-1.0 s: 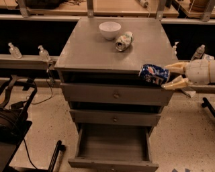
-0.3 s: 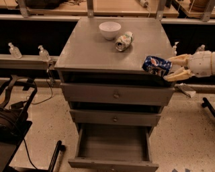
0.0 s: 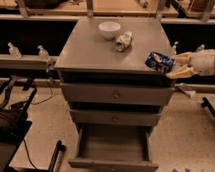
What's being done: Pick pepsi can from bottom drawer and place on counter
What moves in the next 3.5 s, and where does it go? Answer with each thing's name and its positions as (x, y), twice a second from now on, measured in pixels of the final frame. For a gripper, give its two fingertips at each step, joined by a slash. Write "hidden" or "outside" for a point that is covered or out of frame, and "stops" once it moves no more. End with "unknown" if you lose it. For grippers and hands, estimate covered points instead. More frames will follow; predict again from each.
blue Pepsi can: (160, 63) (161, 59) (160, 56) (158, 55) (158, 53) (159, 56) stops
robot gripper: (171, 57)/(166, 75) (172, 55)/(166, 71) (171, 52)/(164, 68) (169, 51)/(162, 66) (169, 50)/(161, 65) (171, 47)/(160, 70) (178, 42)/(164, 72) (181, 41)/(167, 70)

